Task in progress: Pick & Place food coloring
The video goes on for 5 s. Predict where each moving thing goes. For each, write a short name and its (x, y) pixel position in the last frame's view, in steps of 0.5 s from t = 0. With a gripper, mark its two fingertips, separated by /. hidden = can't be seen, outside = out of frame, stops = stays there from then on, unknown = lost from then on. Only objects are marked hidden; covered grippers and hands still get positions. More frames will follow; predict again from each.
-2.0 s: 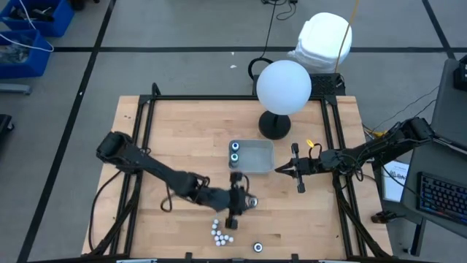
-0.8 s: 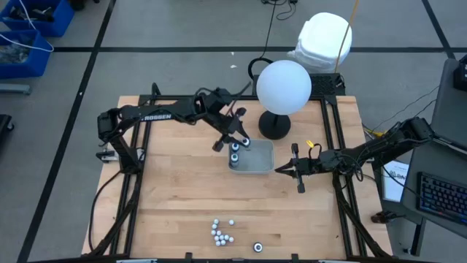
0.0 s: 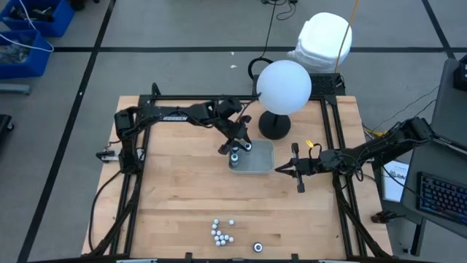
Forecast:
robot's left gripper: (251, 145)/(248, 150) (251, 145)/(248, 150) (252, 148)/(248, 153) (251, 148)/(248, 153) (251, 149)/(248, 154) (250, 144)/(247, 150) (251, 140)/(247, 150) (235, 148)/(229, 157) (208, 159)/(208, 159) (199, 171)/(199, 172) (196, 181)/(195, 182)
robot's right gripper: (274, 169)/(274, 169) (274, 169)/(274, 169) (274, 169)/(274, 169) (274, 169)/(274, 169) (274, 169)/(274, 169) (274, 169)/(274, 169) (274, 169)/(274, 169) (274, 170)/(274, 170) (276, 177)/(276, 177) (275, 193)/(275, 193) (261, 241)/(259, 238)

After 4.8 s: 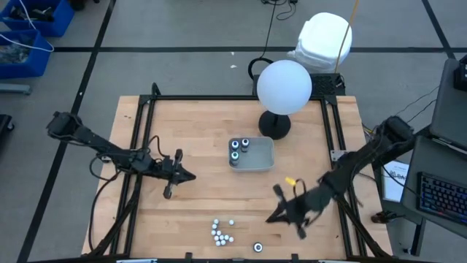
dark food coloring bottle with white cap: (258, 247) (258, 247) (258, 247) (258, 247) (258, 247) (258, 247) (257, 246) (254, 227) (251, 196) (248, 165) (249, 156)
robot's right gripper: (265, 222)/(265, 222) (264, 258)/(256, 243) (264, 253)/(256, 237) (260, 255)/(253, 240) (259, 257)/(251, 242) (258, 255)/(252, 242) (257, 252)/(253, 243) (248, 235)/(246, 229) (241, 169)/(243, 163) (243, 162)/(245, 157) (246, 155)/(248, 151)

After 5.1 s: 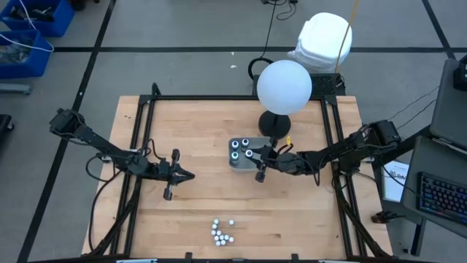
robot's right gripper: (246, 155)/(248, 150) (243, 154)/(245, 150) (242, 153)/(244, 149) (241, 156)/(244, 150) (239, 155)/(243, 145) (242, 199)/(240, 187) (235, 225)/(232, 214) (228, 229)/(224, 218) (233, 228)/(230, 217) stops

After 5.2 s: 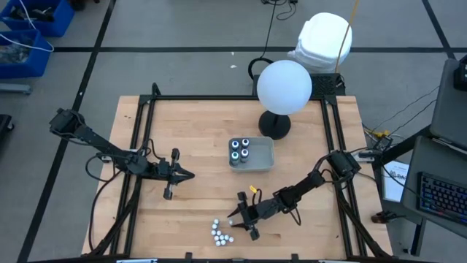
small white-capped vial: (231, 222) (231, 222) (231, 222) (244, 196) (249, 173) (252, 153) (251, 156) (251, 159) (251, 162) stops
robot's right gripper: (230, 225)/(227, 217) (229, 226)/(227, 218) (229, 224)/(228, 221) (239, 197)/(239, 194) (254, 148)/(255, 145) (249, 153)/(249, 151) (247, 155)/(248, 153) (248, 158)/(249, 155) (248, 161)/(250, 155) (252, 164)/(253, 158) (260, 211)/(260, 210)

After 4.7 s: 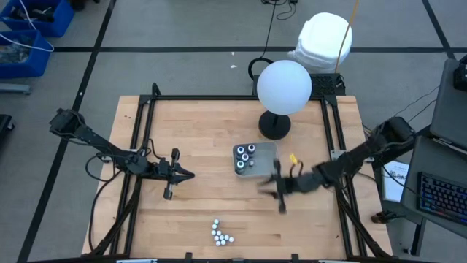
robot's left gripper: (196, 175)/(196, 177) (196, 175)/(196, 176) (196, 176)/(196, 178) (196, 177)/(196, 178) (196, 177)/(196, 179) (199, 190)/(199, 191) (212, 213)/(211, 215) (215, 212)/(208, 220) (220, 213)/(212, 219) (222, 216)/(215, 221) (220, 222)/(212, 227)
robot's right gripper: (255, 190)/(255, 186) (250, 216)/(250, 214) (234, 240)/(232, 228) (236, 246)/(233, 234) (247, 228)/(246, 222) (263, 199)/(263, 198) (267, 201)/(267, 200) (269, 207)/(268, 205) stops

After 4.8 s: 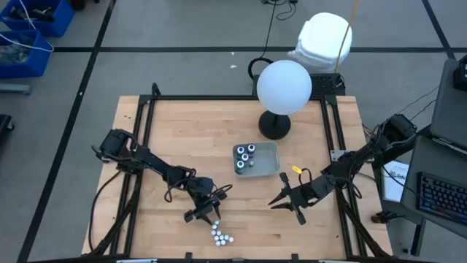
small white-capped vial: (217, 223) (217, 222) (217, 222) (218, 222) (218, 222) (218, 222) (220, 220) (221, 219) (225, 217) (235, 215) (246, 212)
robot's left gripper: (221, 220)/(213, 225) (221, 221)/(214, 226) (222, 219)/(215, 225) (223, 220)/(215, 225) (224, 220)/(216, 226) (225, 221)/(218, 227) (225, 220)/(218, 226) (226, 218)/(219, 224) (228, 215)/(221, 222) (226, 217)/(224, 220) (242, 212)/(240, 216)

